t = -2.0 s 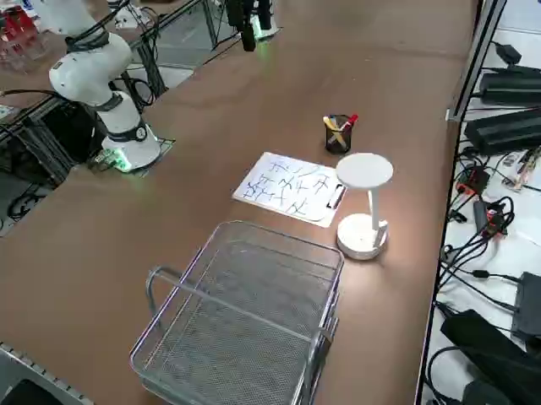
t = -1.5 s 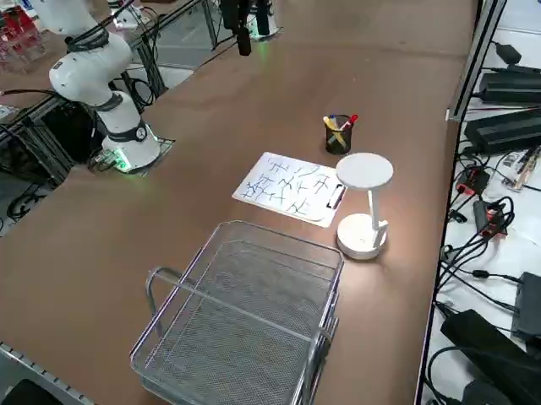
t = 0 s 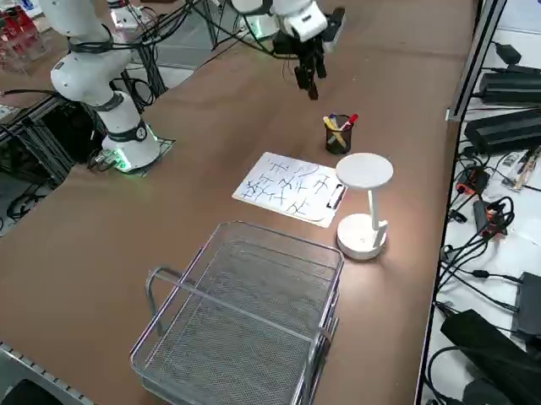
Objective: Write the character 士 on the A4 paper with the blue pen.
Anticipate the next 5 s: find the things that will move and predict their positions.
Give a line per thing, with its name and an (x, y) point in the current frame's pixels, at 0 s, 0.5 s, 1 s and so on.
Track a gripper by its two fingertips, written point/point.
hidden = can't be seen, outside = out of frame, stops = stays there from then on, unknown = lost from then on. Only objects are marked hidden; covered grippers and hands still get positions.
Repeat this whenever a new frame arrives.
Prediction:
gripper: (314, 99)/(323, 78) (317, 115)/(325, 96) (322, 118)/(328, 101) (327, 120)/(331, 105) (331, 126)/(334, 110) (335, 127)/(338, 112) (335, 128)/(338, 113) (335, 128)/(338, 113) (335, 128)/(337, 114) stops

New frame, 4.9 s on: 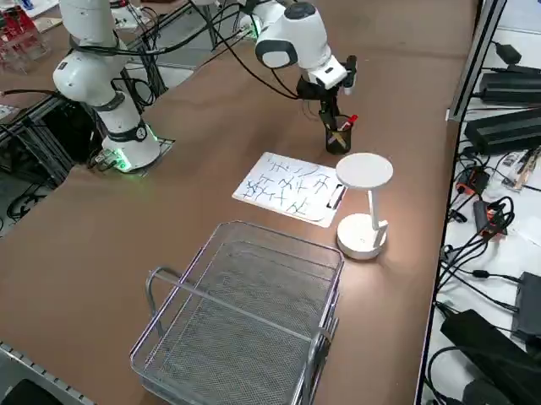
blue marker pen with white barrel: (337, 132) (337, 132) (337, 131) (337, 130) (339, 128) (337, 124) (326, 112) (315, 101) (301, 112) (285, 131) (288, 148)
gripper: (334, 130)/(336, 117) (334, 129)/(336, 119) (335, 128)/(336, 121) (336, 126)/(337, 122) (336, 126)/(337, 121) (340, 119)/(340, 114) (334, 103)/(334, 98) (318, 94)/(320, 89) (303, 98)/(304, 93) (285, 125)/(288, 120) (289, 141)/(292, 137)

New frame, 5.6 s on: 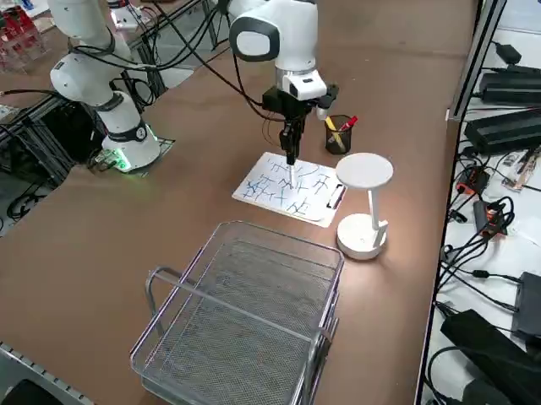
blue marker pen with white barrel: (292, 170) (290, 174) (289, 178) (287, 181) (286, 183) (285, 184) (285, 185) (285, 185) (286, 184) (287, 182) (289, 180)
gripper: (291, 162)/(294, 159) (291, 168)/(294, 164) (289, 174)/(291, 170) (288, 176)/(290, 172) (286, 178)/(288, 174) (286, 178)/(288, 174) (286, 178)/(288, 174) (286, 178)/(288, 174) (287, 177)/(289, 173) (288, 176)/(290, 172) (290, 173)/(292, 169)

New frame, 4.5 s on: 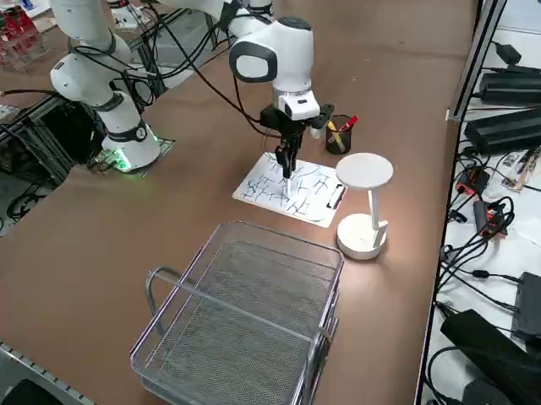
gripper: (288, 176)/(290, 172) (290, 173)/(292, 169) (290, 172)/(293, 168) (293, 171)/(295, 167) (296, 169)/(298, 165) (291, 178)/(292, 174) (288, 180)/(290, 176) (287, 181)/(289, 177) (288, 181)/(289, 177) (290, 179)/(292, 175) (293, 174)/(295, 170)

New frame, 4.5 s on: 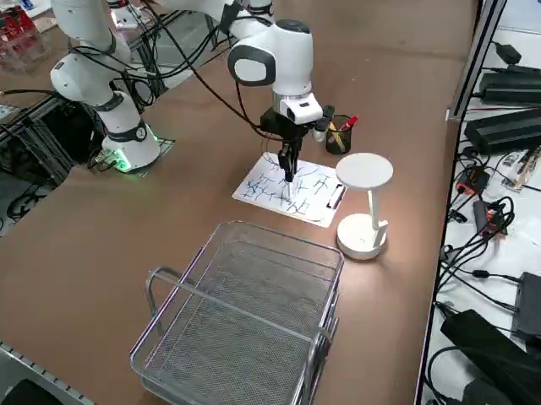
blue marker pen with white barrel: (290, 186) (292, 182) (294, 179) (295, 178) (296, 176) (298, 173) (300, 171) (299, 173) (300, 176) (300, 179) (298, 181)
gripper: (290, 179)/(292, 175) (293, 174)/(295, 170) (295, 172)/(297, 169) (296, 171)/(298, 167) (296, 170)/(298, 167) (298, 168)/(300, 164) (300, 163)/(301, 159) (300, 166)/(298, 162) (302, 171)/(298, 167) (302, 171)/(297, 168) (304, 175)/(297, 173)

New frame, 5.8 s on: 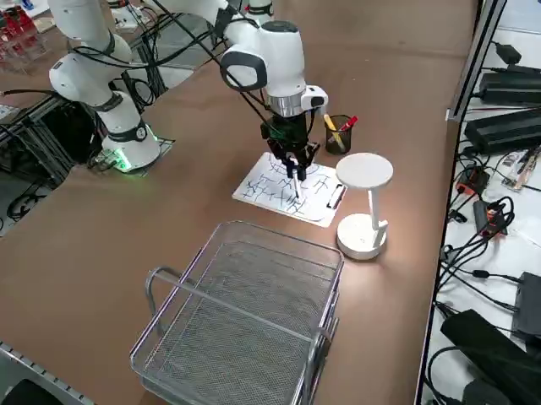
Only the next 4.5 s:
blue marker pen with white barrel: (297, 186) (294, 185) (291, 184) (288, 183) (287, 183) (286, 182) (286, 182) (290, 177) (294, 171) (298, 165)
gripper: (300, 180)/(294, 178) (298, 180)/(292, 179) (294, 178)/(288, 177) (291, 177)/(285, 176) (289, 177)/(283, 175) (289, 176)/(283, 175) (289, 176)/(283, 175) (289, 176)/(283, 174) (294, 172)/(288, 171) (302, 161)/(296, 159)

